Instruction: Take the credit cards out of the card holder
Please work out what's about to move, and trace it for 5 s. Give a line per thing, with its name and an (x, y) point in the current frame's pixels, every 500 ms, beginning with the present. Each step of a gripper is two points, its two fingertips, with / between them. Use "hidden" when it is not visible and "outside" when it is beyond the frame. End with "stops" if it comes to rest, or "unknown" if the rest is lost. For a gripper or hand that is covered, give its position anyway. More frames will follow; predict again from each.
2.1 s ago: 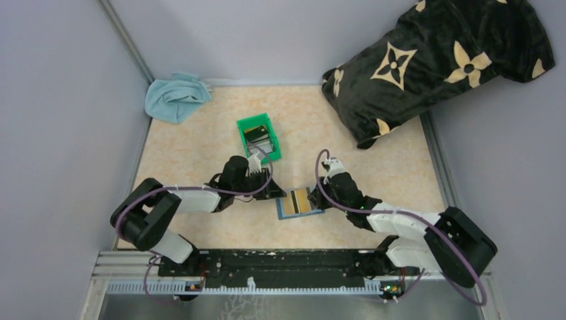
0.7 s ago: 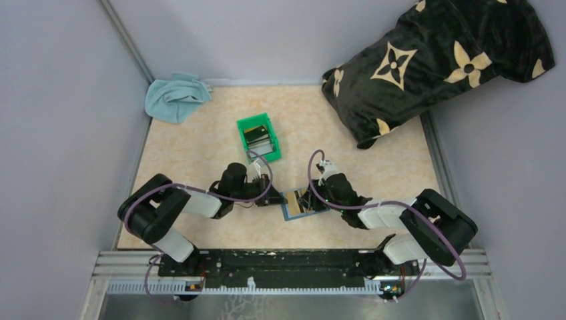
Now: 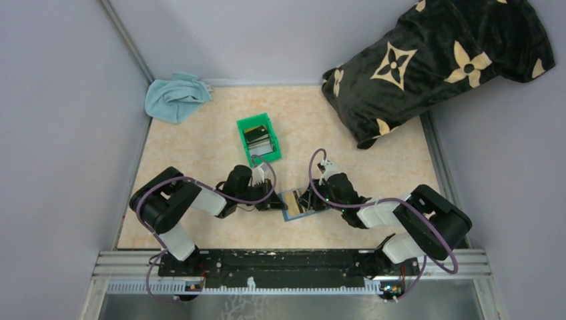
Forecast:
gold card with black stripe: (294, 202) (295, 202) (302, 197) (301, 196) (291, 200) (288, 203) (287, 203) (287, 202) (284, 196) (284, 192) (285, 191)
robot's left gripper: (287, 208)/(287, 208) (289, 208)/(290, 208) (288, 208)/(289, 207) (280, 189)/(289, 191) (271, 170)/(280, 177) (281, 186)/(282, 195) (282, 191)/(283, 193) (282, 189)/(282, 189) (279, 184)/(279, 184) stops
robot's right gripper: (297, 200)/(301, 200) (299, 200)/(299, 200) (307, 192)/(307, 192) (304, 175)/(304, 175) (294, 192)/(294, 192) (290, 198)/(290, 198) (290, 199)/(290, 199) (290, 194)/(291, 192) (293, 188)/(294, 185) stops

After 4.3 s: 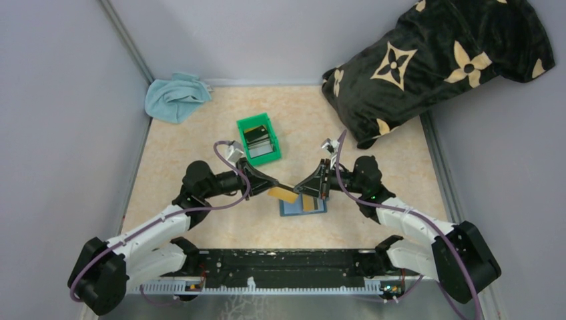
gold card with black stripe: (284, 193) (285, 192) (286, 191) (283, 176) (273, 140) (257, 139) (255, 137) (262, 146) stops
robot's left gripper: (278, 183)/(278, 183) (276, 182)/(276, 182) (275, 183)/(275, 183) (256, 164)/(268, 176) (246, 166)/(262, 170) (237, 167)/(254, 171) (233, 171)/(250, 173) (234, 173)/(252, 175) (243, 174)/(257, 178) (292, 195)/(292, 195) (299, 200)/(303, 201)
robot's right gripper: (294, 188)/(294, 188) (294, 188)/(294, 188) (295, 182)/(295, 182) (295, 182)/(295, 182) (280, 137)/(280, 137) (259, 131)/(259, 131) (257, 130)/(257, 130) (259, 126)/(268, 121) (282, 132)/(282, 132) (314, 176)/(314, 176) (319, 193)/(319, 193)

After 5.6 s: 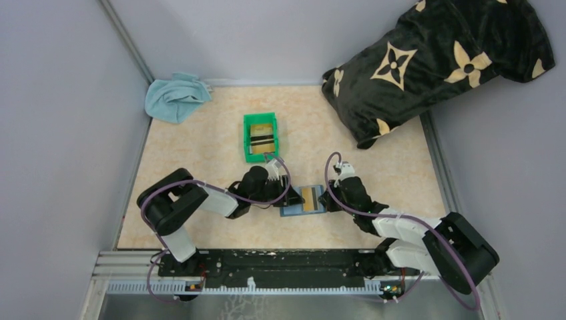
gold card with black stripe: (310, 200) (307, 199) (305, 198) (287, 184) (284, 176) (284, 177) (285, 177) (285, 179) (286, 184) (283, 188) (282, 193)
robot's left gripper: (298, 201)/(305, 201) (301, 201)/(306, 201) (301, 200)/(301, 200) (283, 186)/(283, 186) (278, 180)/(278, 180) (278, 180)/(278, 180) (279, 181)/(279, 181) (279, 181)/(279, 181) (276, 176)/(277, 182) (265, 164)/(272, 175) (273, 175)/(275, 187)
robot's right gripper: (318, 199)/(318, 199) (315, 198)/(315, 198) (315, 199)/(315, 199) (315, 199)/(315, 199) (302, 178)/(307, 174) (296, 185)/(297, 181) (295, 187)/(296, 185) (296, 188)/(296, 188) (297, 190)/(297, 190) (294, 196)/(294, 196) (294, 201)/(294, 201)

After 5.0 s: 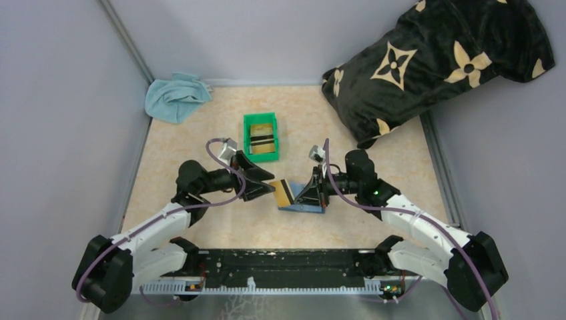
gold card with black stripe: (282, 194) (282, 195) (281, 187) (280, 175) (280, 178) (280, 178) (280, 178) (280, 176) (279, 172) (278, 170) (272, 138)
robot's left gripper: (274, 176)/(275, 188) (276, 189)/(276, 191) (273, 179)/(273, 179) (268, 170)/(268, 170) (271, 171)/(271, 171) (270, 172)/(270, 172) (270, 172)/(270, 172) (270, 169)/(270, 169) (268, 172)/(268, 172) (266, 174)/(266, 178) (248, 163)/(253, 173)
robot's right gripper: (294, 201)/(294, 201) (294, 202)/(294, 202) (293, 194)/(294, 190) (294, 183)/(295, 177) (293, 181)/(293, 176) (292, 178)/(293, 174) (291, 180)/(291, 178) (291, 179)/(291, 179) (292, 169)/(292, 169) (291, 163)/(291, 163) (285, 136)/(285, 136)

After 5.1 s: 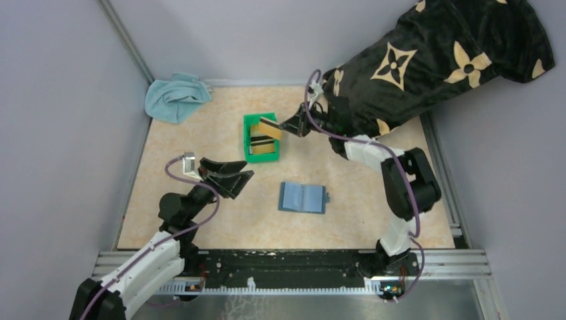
gold card with black stripe: (271, 129) (264, 129) (261, 136) (261, 141) stops
robot's left gripper: (245, 161)/(252, 170) (240, 164)/(250, 172) (238, 166)/(249, 173) (240, 168)/(251, 175) (267, 172)/(267, 172) (284, 188)/(287, 189) (280, 196)/(284, 198) (284, 199)/(285, 199) (272, 184)/(288, 190) (257, 174)/(275, 180) (256, 176)/(274, 182)
robot's right gripper: (280, 126)/(280, 126) (271, 124)/(271, 124) (260, 126)/(262, 126) (268, 115)/(273, 113) (304, 158)/(304, 158) (306, 187)/(310, 186) (322, 189)/(331, 188) (330, 200)/(330, 200) (327, 194)/(335, 194) (321, 186)/(327, 185) (318, 184)/(329, 183)

